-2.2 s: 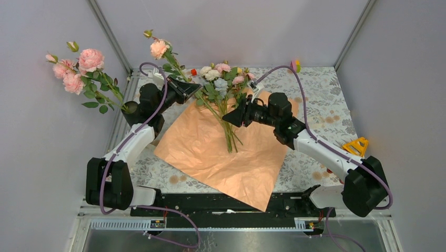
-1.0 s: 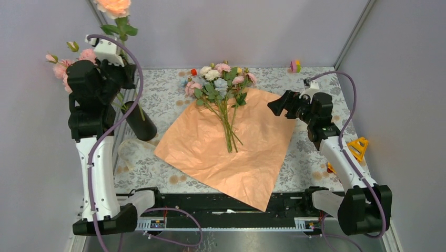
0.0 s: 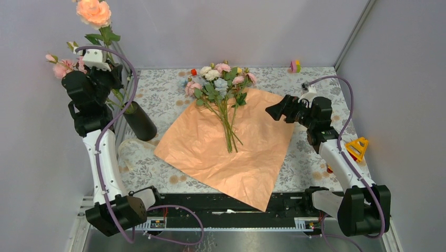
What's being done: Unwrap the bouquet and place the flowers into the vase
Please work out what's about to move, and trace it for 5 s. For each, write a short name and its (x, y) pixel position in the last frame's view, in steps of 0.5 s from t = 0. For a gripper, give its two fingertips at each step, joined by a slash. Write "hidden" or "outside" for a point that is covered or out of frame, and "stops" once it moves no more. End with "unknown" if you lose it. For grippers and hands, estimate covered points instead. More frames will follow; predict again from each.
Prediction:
peach rose stem: (108, 47) (114, 59) (112, 66) (112, 72) (117, 71) (121, 70) stops
robot's left gripper: (120, 64)/(121, 64) (126, 80)/(127, 80) (130, 93)/(131, 93) (130, 98)/(131, 98) (131, 102)/(135, 101) (130, 101)/(138, 100) (134, 97)/(145, 95) (151, 88)/(162, 89) (179, 91)/(189, 93) (179, 94)/(188, 94) (177, 94)/(187, 94)
robot's right gripper: (266, 108)/(279, 109) (266, 109)/(278, 109) (265, 108)/(276, 108) (263, 108)/(274, 108) (263, 108)/(274, 108) (263, 108)/(274, 108) (263, 108)/(274, 108) (264, 110)/(275, 111) (244, 121)/(257, 119) (223, 133)/(233, 132) (220, 134)/(228, 133)

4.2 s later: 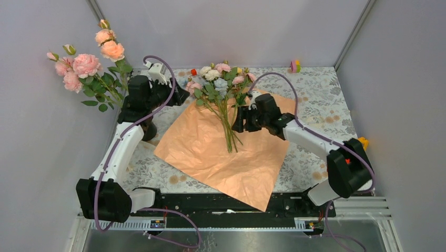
white rose stem: (216, 100) (216, 100) (216, 100) (215, 101) (213, 100) (206, 85) (194, 69) (178, 63) (177, 63) (174, 65) (143, 52)
robot's left gripper: (179, 92)/(189, 93) (177, 94)/(187, 94) (177, 95)/(187, 94) (177, 95)/(187, 94) (177, 95)/(186, 94) (178, 95)/(187, 94) (186, 78)/(193, 77) (192, 72)/(193, 73) (193, 74)/(193, 74) (194, 77)/(194, 77) (165, 73)/(166, 73)
robot's right gripper: (232, 128)/(243, 127) (221, 134)/(230, 133) (220, 135)/(227, 134) (222, 135)/(225, 134) (223, 134)/(223, 134) (213, 121)/(213, 121) (206, 110)/(206, 110) (203, 119)/(203, 119) (203, 123)/(203, 123) (203, 126)/(208, 117) (220, 117)/(233, 108)

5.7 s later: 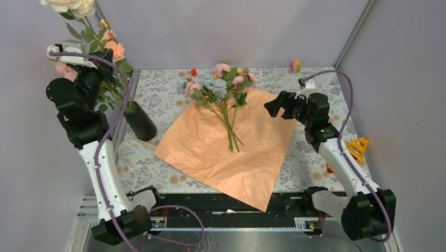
white rose stem: (87, 38) (84, 47) (94, 56) (103, 66) (109, 73) (116, 79) (123, 82) (130, 82) stops
robot's left gripper: (109, 48)/(110, 48) (102, 53)/(103, 53) (113, 69)/(114, 69) (119, 80)/(120, 80) (126, 87)/(127, 87) (126, 90)/(133, 90) (125, 91)/(137, 90) (124, 95)/(140, 91) (133, 101)/(149, 95) (167, 107)/(183, 104) (172, 104)/(187, 103)
robot's right gripper: (265, 104)/(280, 104) (266, 106)/(281, 107) (266, 105)/(280, 105) (265, 105)/(278, 106) (264, 106)/(276, 106) (264, 106)/(276, 107) (263, 107)/(275, 107) (262, 107)/(274, 108) (262, 108)/(273, 109) (243, 114)/(256, 112) (229, 130)/(238, 130)

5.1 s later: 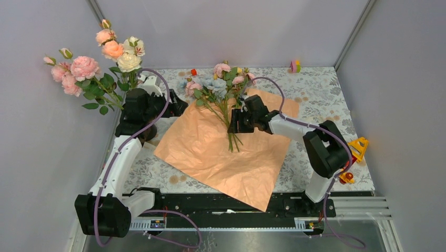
robot's right gripper: (228, 131)/(238, 131) (230, 128)/(236, 128) (229, 129)/(234, 129) (229, 130)/(232, 130) (230, 132)/(231, 132) (233, 129)/(234, 128) (235, 125)/(236, 125) (233, 130)/(237, 129) (234, 135)/(239, 134) (235, 136)/(241, 135) (240, 141)/(243, 140)

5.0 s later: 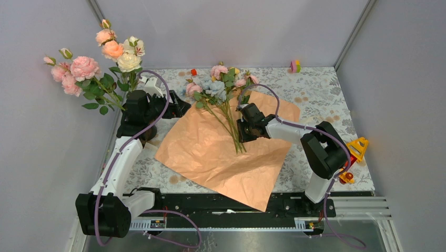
blue flower stem: (215, 106) (215, 106) (215, 106) (215, 106) (211, 106) (206, 112) (203, 117) (203, 116) (202, 109) (203, 95) (205, 85)
yellow flower stem: (227, 104) (227, 104) (227, 104) (227, 104) (225, 106) (219, 110) (215, 113) (216, 114) (215, 113) (213, 113) (212, 110)
pink rose stem: (211, 110) (211, 110) (211, 110) (211, 110) (210, 110) (206, 113) (202, 116) stops
pink rose stem: (225, 100) (225, 100) (225, 100) (225, 100) (224, 101) (219, 105) (215, 109) (216, 109) (219, 109) (217, 106) (217, 110)
robot's left gripper: (176, 105)/(190, 104) (176, 105)/(190, 104) (176, 105)/(190, 104) (176, 105)/(190, 104) (178, 103)/(191, 102) (188, 106)/(196, 102) (207, 117)/(211, 107) (214, 114)/(216, 108) (220, 106)/(220, 106) (219, 101)/(219, 100) (221, 102)/(222, 102)
robot's right gripper: (240, 141)/(243, 140) (240, 141)/(243, 140) (240, 140)/(242, 139) (242, 139)/(243, 138) (237, 122)/(237, 122) (226, 121)/(227, 121) (227, 125)/(228, 125) (228, 124)/(228, 124) (231, 126)/(232, 126) (228, 125)/(239, 122) (231, 119)/(245, 119)

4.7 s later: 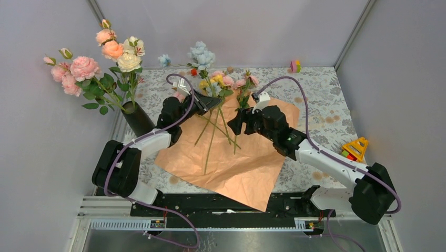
blue flower stem: (204, 86) (206, 83) (207, 84) (208, 84) (209, 85) (210, 85) (205, 88) (207, 94) (200, 89) (187, 75) (151, 47)
yellow flower stem: (212, 114) (212, 107) (213, 110) (215, 112) (217, 113) (222, 110) (228, 106) (229, 109) (231, 118) (228, 125) (219, 126)
pink rose stem: (215, 104) (219, 115) (217, 117) (216, 117) (215, 117) (213, 117) stops
robot's left gripper: (221, 99)/(221, 99) (221, 106)/(221, 106) (222, 110)/(222, 110) (222, 111)/(222, 111) (223, 111)/(223, 112) (226, 114)/(226, 114) (222, 117)/(222, 117) (220, 121)/(220, 122) (213, 113)/(213, 114) (207, 108)/(207, 108) (171, 86)/(172, 86)
robot's right gripper: (228, 123)/(242, 119) (231, 118)/(244, 120) (225, 117)/(236, 122) (221, 111)/(228, 119) (218, 108)/(223, 116) (218, 110)/(218, 111) (221, 108)/(221, 108) (223, 113)/(223, 113) (228, 112)/(229, 114) (231, 113)/(240, 116) (243, 108)/(256, 109)

